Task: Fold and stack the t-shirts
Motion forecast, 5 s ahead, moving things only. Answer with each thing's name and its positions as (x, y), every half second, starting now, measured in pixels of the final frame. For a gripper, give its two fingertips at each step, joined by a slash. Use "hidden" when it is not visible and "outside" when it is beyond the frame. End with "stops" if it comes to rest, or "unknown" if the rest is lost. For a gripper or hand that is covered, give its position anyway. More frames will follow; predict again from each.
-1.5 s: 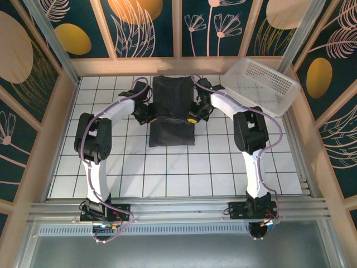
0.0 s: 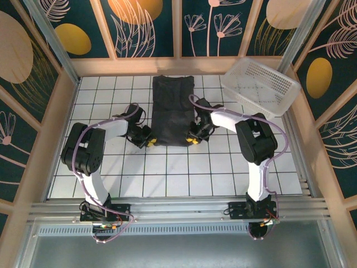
dark gray t-shirt: (173, 111) (171, 113) (170, 116) (168, 118) (169, 113) (168, 111) (168, 111) (168, 111) (150, 105) (117, 98) (103, 97)
left gripper: (156, 140)/(153, 145) (154, 138)/(152, 142) (151, 136)/(150, 138) (149, 135)/(149, 135) (150, 99)/(150, 99) (148, 89)/(141, 103) (167, 124)/(167, 116) (178, 132)/(180, 122) (161, 122)/(162, 117) (128, 112)/(129, 108) (109, 106)/(103, 109)
right gripper: (187, 139)/(194, 143) (187, 137)/(191, 139) (186, 135)/(189, 136) (186, 132)/(186, 132) (185, 98)/(185, 98) (189, 91)/(198, 100) (192, 101)/(202, 112) (197, 106)/(205, 115) (200, 104)/(208, 112) (199, 102)/(207, 109) (209, 101)/(217, 108)

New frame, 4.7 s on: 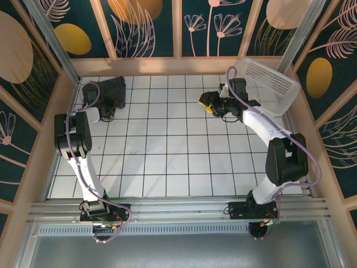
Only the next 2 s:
left gripper: (115, 108)/(116, 104) (104, 105)/(94, 112) (93, 103)/(72, 120) (98, 109)/(73, 125) (107, 116)/(80, 129)
right gripper: (199, 102)/(206, 109) (216, 100)/(224, 108) (233, 99)/(242, 107) (238, 108)/(252, 112) (240, 120)/(260, 119)

